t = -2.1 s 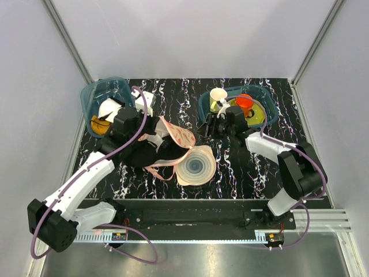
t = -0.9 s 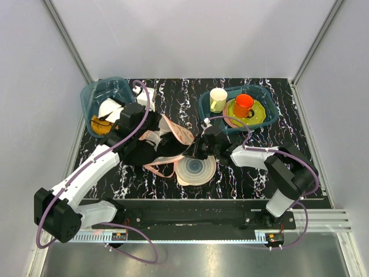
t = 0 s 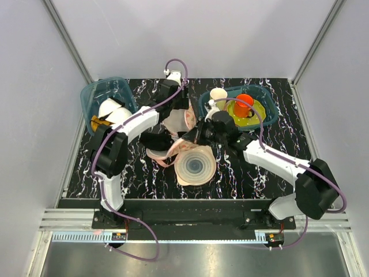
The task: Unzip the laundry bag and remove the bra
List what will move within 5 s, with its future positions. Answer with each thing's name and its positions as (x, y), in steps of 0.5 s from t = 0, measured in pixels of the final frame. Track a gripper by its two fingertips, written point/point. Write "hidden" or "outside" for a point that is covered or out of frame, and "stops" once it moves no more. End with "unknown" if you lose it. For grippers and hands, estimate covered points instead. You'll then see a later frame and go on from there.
pink patterned mesh laundry bag: (174, 133) (171, 130) (166, 127) (166, 127) (165, 129) (164, 130) (162, 130) (160, 130) (161, 131) (161, 132) (162, 134)
black bra: (157, 140) (158, 135) (157, 132) (156, 131) (129, 114) (105, 94) (86, 68) (93, 77) (96, 78) (95, 79) (106, 94)
robot's left gripper: (172, 100)/(187, 101) (152, 94)/(172, 94) (126, 141)/(145, 131) (133, 137)/(140, 132) (131, 108)/(131, 108) (90, 68)/(91, 68) (56, 24)/(56, 24) (74, 43)/(74, 43) (78, 50)/(79, 50) (62, 29)/(62, 29) (95, 79)/(95, 79)

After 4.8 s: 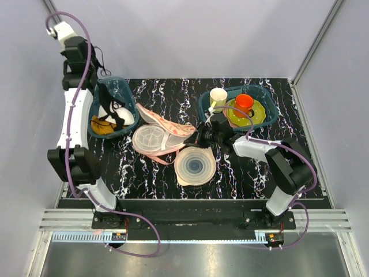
black bra: (103, 93) (110, 95) (113, 98) (111, 99) (110, 95) (112, 99) (118, 104) (120, 106) (122, 107) (120, 103) (112, 101)
robot's left gripper: (82, 55)/(82, 55) (97, 89)/(99, 88) (86, 87)/(86, 87) (80, 70)/(80, 70) (85, 58)/(85, 58) (105, 86)/(105, 86) (96, 89)/(96, 89) (87, 87)/(105, 80) (113, 101)/(132, 99) (119, 108)/(119, 108) (102, 89)/(102, 89)

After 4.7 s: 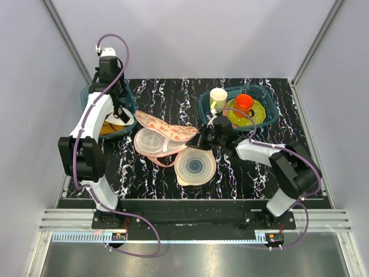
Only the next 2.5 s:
pink patterned mesh laundry bag: (164, 136) (163, 136) (163, 136) (164, 128) (172, 123) (172, 122)
black bra: (117, 96) (107, 105) (106, 111) stops
robot's left gripper: (107, 82)/(107, 82) (100, 117)/(102, 117) (97, 99)/(116, 91) (108, 105)/(128, 99) (122, 113)/(141, 109) (124, 123)/(143, 118)
robot's right gripper: (187, 144)/(187, 144) (186, 144)/(186, 144) (187, 144)/(187, 144) (184, 115)/(191, 117) (203, 111)/(221, 113) (224, 125)/(244, 127)

